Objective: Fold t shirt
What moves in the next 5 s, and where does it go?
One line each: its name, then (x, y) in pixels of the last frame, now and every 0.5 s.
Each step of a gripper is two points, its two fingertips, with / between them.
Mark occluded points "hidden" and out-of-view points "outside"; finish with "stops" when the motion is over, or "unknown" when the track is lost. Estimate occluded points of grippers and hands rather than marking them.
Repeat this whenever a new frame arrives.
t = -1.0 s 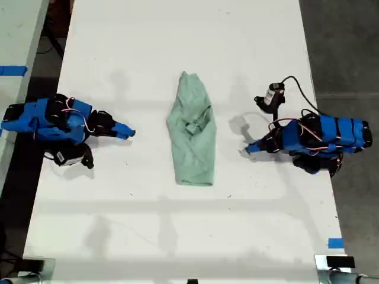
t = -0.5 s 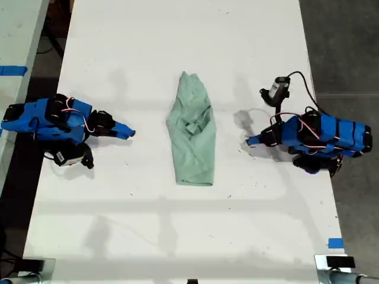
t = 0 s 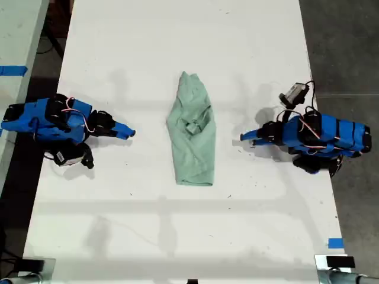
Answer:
green t-shirt: (192, 131) (192, 131) (192, 131) (192, 131) (192, 131) (192, 131) (191, 129) (189, 125) (191, 110) (190, 106) (187, 109)
robot's left gripper: (130, 138)/(132, 137) (130, 138)/(132, 137) (129, 140)/(132, 138) (136, 151)/(141, 150) (175, 172)/(186, 174) (175, 173)/(176, 173) (177, 174)/(178, 174) (174, 155)/(174, 155) (180, 93)/(181, 93) (177, 90)/(185, 88) (165, 75)/(175, 71)
robot's right gripper: (254, 144)/(245, 139) (254, 153)/(242, 151) (233, 161)/(217, 163) (225, 167)/(208, 170) (225, 168)/(208, 171) (218, 171)/(202, 174) (210, 171)/(208, 172) (202, 153)/(201, 153) (203, 99)/(202, 99) (215, 100)/(206, 100) (223, 89)/(204, 88)

